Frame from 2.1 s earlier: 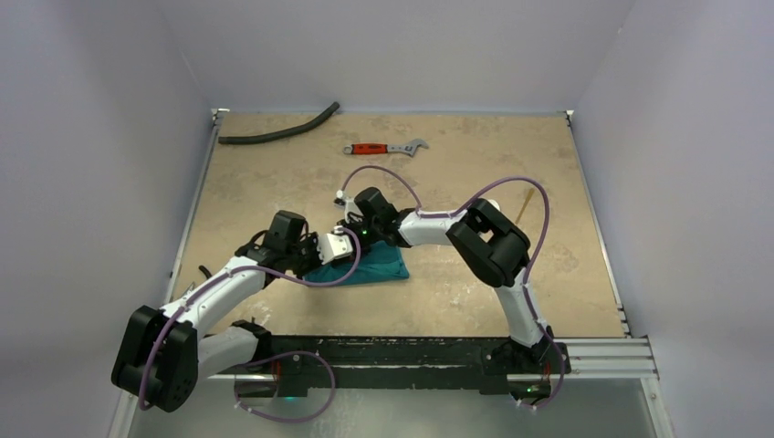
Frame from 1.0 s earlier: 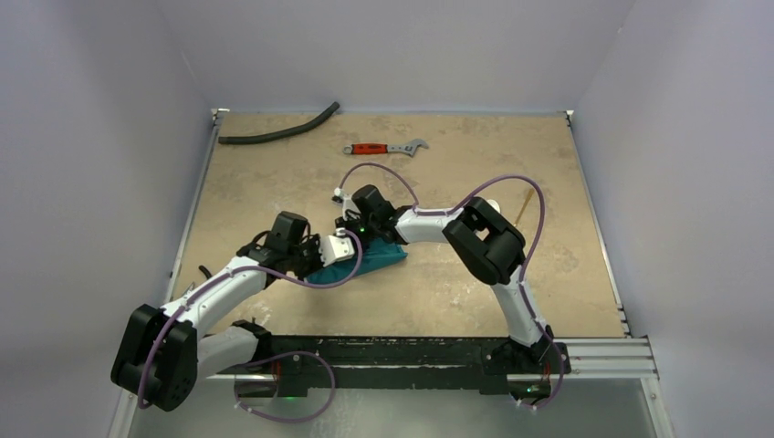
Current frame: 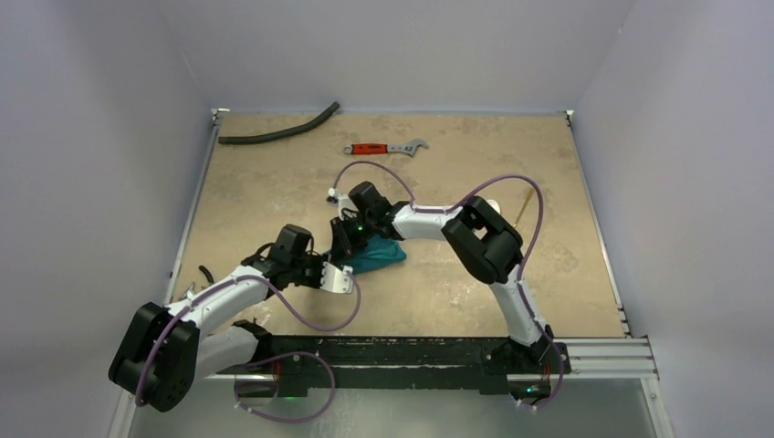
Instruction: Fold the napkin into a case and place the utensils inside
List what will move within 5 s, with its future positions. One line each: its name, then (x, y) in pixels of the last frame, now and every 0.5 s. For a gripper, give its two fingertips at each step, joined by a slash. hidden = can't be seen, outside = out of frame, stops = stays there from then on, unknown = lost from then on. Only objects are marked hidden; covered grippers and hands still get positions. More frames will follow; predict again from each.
teal napkin: (364, 256) (365, 257) (360, 261) (354, 265) (351, 267) (348, 268) (346, 270) (342, 271) (338, 271) (334, 271) (331, 275)
robot's left gripper: (322, 270)/(321, 272) (318, 269)/(318, 270) (317, 267)/(316, 269) (316, 266)/(315, 267) (310, 264)/(309, 265) (310, 264)/(309, 265) (309, 265)/(308, 266) (310, 266)/(302, 280) (310, 269)/(301, 287) (324, 251)/(324, 259) (320, 253)/(320, 255)
robot's right gripper: (331, 261)/(333, 260) (358, 241)/(359, 240) (378, 256)/(378, 256) (372, 251)/(390, 232) (377, 280)/(381, 247) (374, 297)/(372, 267) (368, 281)/(368, 279) (367, 282)/(367, 282) (365, 283)/(365, 283) (365, 270)/(365, 270) (362, 283)/(362, 283)

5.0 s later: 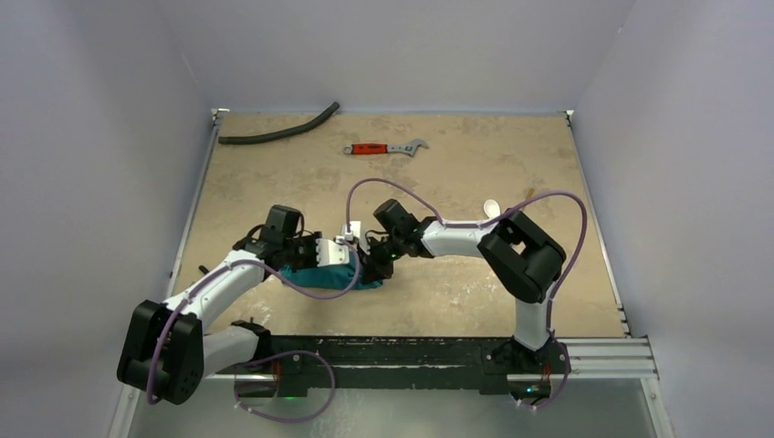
robot's left gripper: (319, 253)/(319, 255) (323, 250)/(323, 252) (322, 250)/(323, 254) (342, 259)/(341, 264) (346, 258)/(345, 263) (347, 266)/(345, 270) (348, 268)/(347, 270) (348, 271)/(347, 272) (348, 273)/(347, 275) (350, 257)/(349, 259) (340, 271)/(340, 273)

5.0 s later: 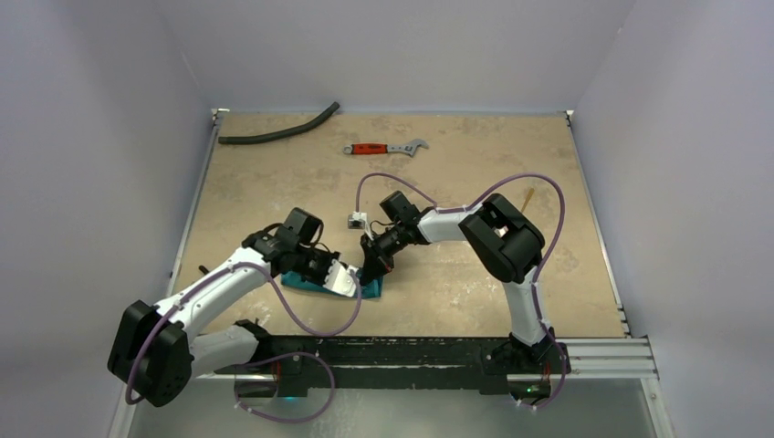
teal napkin: (334, 282) (335, 280) (336, 281) (339, 280) (341, 277) (343, 277) (345, 278) (346, 279) (348, 278) stops
robot's left gripper: (340, 274)/(339, 275) (341, 293)/(340, 294) (340, 288)/(339, 289) (335, 285)/(334, 286) (332, 276)/(331, 277) (326, 277)/(325, 279) (330, 261)/(330, 263) (327, 268)/(327, 270) (328, 268)/(328, 269) (322, 261)/(322, 262) (327, 251)/(328, 254)

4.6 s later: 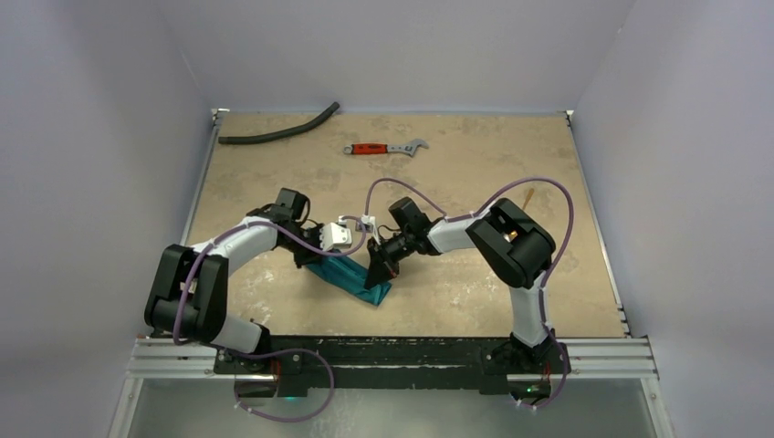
teal napkin: (348, 275) (346, 272) (348, 273) (351, 271) (351, 271) (350, 268) (346, 260) (347, 253) (357, 249) (359, 247) (362, 245)
robot's left gripper: (322, 260)/(322, 262) (329, 247)/(329, 251) (324, 262)/(324, 264) (326, 257)/(327, 259) (327, 257)/(327, 258) (327, 257)/(327, 258) (319, 237)/(322, 246) (303, 196)/(309, 227) (317, 218)/(308, 253) (328, 228)/(312, 253) (330, 229)/(319, 242)
robot's right gripper: (365, 286)/(365, 286) (365, 285)/(365, 284) (366, 285)/(366, 284) (370, 279)/(371, 276) (372, 267)/(372, 267) (353, 290)/(353, 290) (360, 290)/(360, 290) (366, 276)/(366, 276) (374, 270)/(374, 270) stops

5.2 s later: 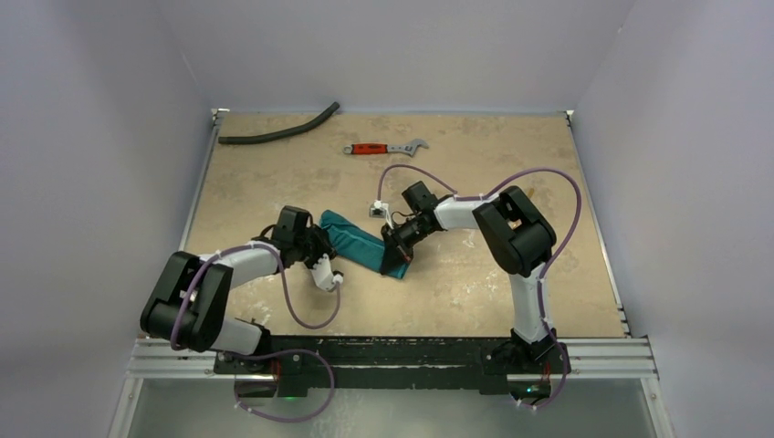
teal napkin: (363, 244) (374, 247) (365, 255) (358, 263) (356, 263) (354, 263) (357, 268) (367, 284) (361, 294) (364, 280) (373, 268)
robot's left gripper: (328, 234)/(324, 238) (328, 230)/(327, 232) (328, 261)/(327, 263) (320, 266)/(320, 267) (319, 264)/(319, 265) (319, 264)/(319, 265) (320, 257)/(319, 258) (326, 286)/(326, 287) (325, 283)/(324, 284) (323, 263)/(319, 269) (324, 255)/(317, 274)
robot's right gripper: (381, 272)/(381, 272) (384, 260)/(384, 260) (386, 242)/(392, 214) (396, 212)/(415, 181) (372, 278)/(375, 242) (368, 276)/(371, 246) (365, 260)/(365, 260) (373, 285)/(373, 285) (380, 296)/(378, 292) (379, 298)/(371, 273) (390, 282)/(391, 254)

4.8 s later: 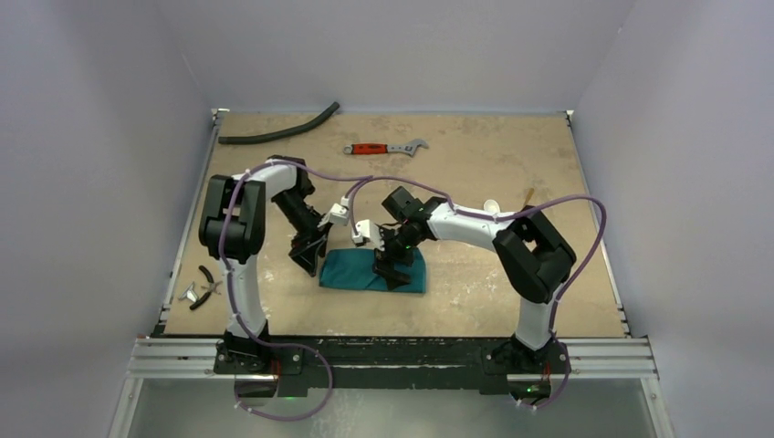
robot's left gripper: (325, 258)/(316, 275) (327, 212)/(328, 237) (351, 250)/(348, 262) (353, 238)/(352, 252) (348, 214)/(346, 235) (329, 202)/(331, 233) (332, 252)/(325, 276) (332, 263)/(325, 280) (335, 261)/(326, 277) (338, 250)/(329, 266) (336, 243)/(328, 266)
robot's right gripper: (389, 287)/(387, 259) (387, 282)/(388, 255) (384, 284)/(383, 256) (385, 284)/(382, 256) (381, 283)/(378, 258) (379, 283)/(376, 258) (379, 283)/(376, 258) (378, 282)/(375, 258) (390, 264)/(391, 242) (393, 246)/(399, 225) (427, 179)/(454, 173)

